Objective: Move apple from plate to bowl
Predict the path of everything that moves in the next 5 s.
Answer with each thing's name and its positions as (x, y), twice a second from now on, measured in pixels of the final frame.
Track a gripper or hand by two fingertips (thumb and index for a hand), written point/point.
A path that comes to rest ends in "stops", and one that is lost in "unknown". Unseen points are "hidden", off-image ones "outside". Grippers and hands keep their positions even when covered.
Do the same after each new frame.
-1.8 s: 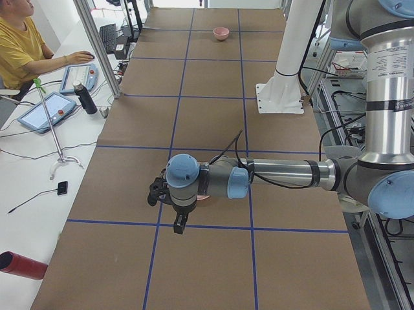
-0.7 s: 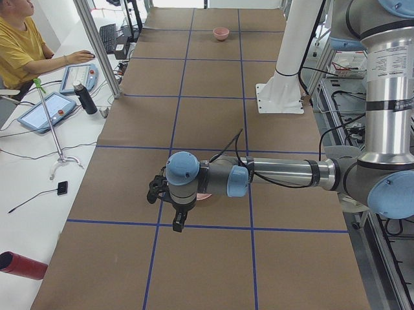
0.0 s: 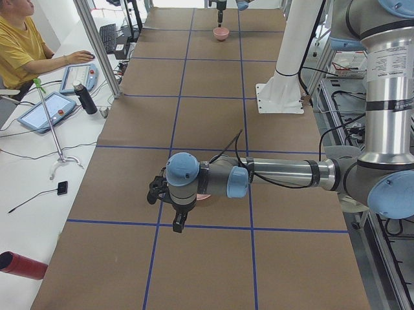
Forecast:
small pink bowl: (221, 34) (222, 34) (218, 37) (206, 42) (194, 47) (190, 61) (198, 83) (201, 88) (202, 90) stops
human hand on the left: (88, 54)/(94, 56) (88, 54)/(94, 56) (90, 51)/(97, 52) (98, 41)/(105, 43) (106, 32)/(113, 33) (97, 33)/(104, 34) (87, 50)/(93, 51) (67, 39)/(73, 39) (42, 21)/(48, 19) (29, 15)/(34, 12) (41, 29)/(45, 32)
robot's left gripper: (181, 227)/(188, 204) (181, 227)/(188, 204) (181, 227)/(188, 204) (181, 227)/(188, 204) (180, 227)/(188, 204) (181, 228)/(188, 204) (181, 228)/(188, 205) (181, 228)/(188, 205) (181, 228)/(188, 205) (178, 225)/(186, 202) (169, 218)/(178, 195)
robot's right gripper: (219, 30)/(218, 26) (221, 35)/(220, 33) (221, 35)/(221, 34) (212, 34)/(212, 33) (196, 40)/(196, 39) (191, 63)/(192, 63) (202, 83)/(203, 83) (206, 88)/(206, 88) (206, 89)/(206, 88) (197, 82)/(201, 76) (183, 62)/(186, 56)

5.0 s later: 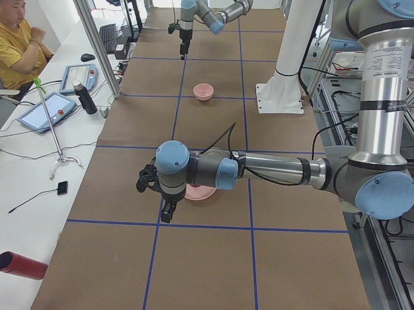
red and yellow apple: (195, 178) (195, 178) (195, 178) (195, 178) (195, 178) (195, 178) (195, 178) (195, 172) (191, 155) (183, 127) (191, 109)
human hand on the left: (41, 30)/(45, 33) (43, 66)/(47, 66) (44, 65)/(48, 65) (37, 62)/(40, 63) (29, 59)/(33, 61) (27, 55)/(31, 59) (38, 55)/(42, 58) (33, 47)/(35, 47) (30, 45)/(29, 42) (32, 49)/(31, 45) (33, 50)/(32, 46)
robot's left gripper: (169, 218)/(178, 195) (164, 211)/(175, 189) (168, 196)/(177, 176) (179, 185)/(186, 167) (186, 182)/(192, 166) (192, 184)/(198, 168) (195, 186)/(201, 172) (195, 184)/(200, 171) (190, 166)/(196, 154) (183, 133)/(187, 122) (195, 103)/(196, 94)
robot's right gripper: (182, 60)/(185, 55) (177, 31)/(178, 25) (190, 11)/(187, 5) (201, 7)/(198, 2) stops

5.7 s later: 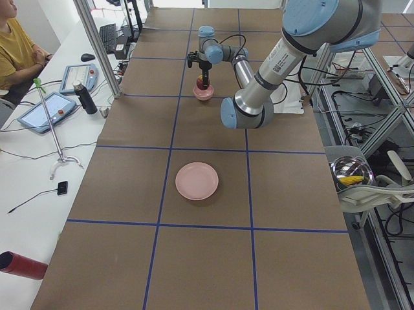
human hand on the left: (34, 51)/(34, 47) (42, 60)/(45, 59) outside outside outside outside outside outside outside outside outside
robot's left gripper: (205, 89)/(205, 82) (205, 93)/(206, 85) (205, 94)/(205, 86) (204, 94)/(205, 84) (200, 102)/(202, 91) (181, 133)/(189, 120) (165, 183)/(173, 165) (170, 206)/(178, 186) (172, 212)/(179, 190) (174, 223)/(180, 200) (170, 224)/(178, 201)

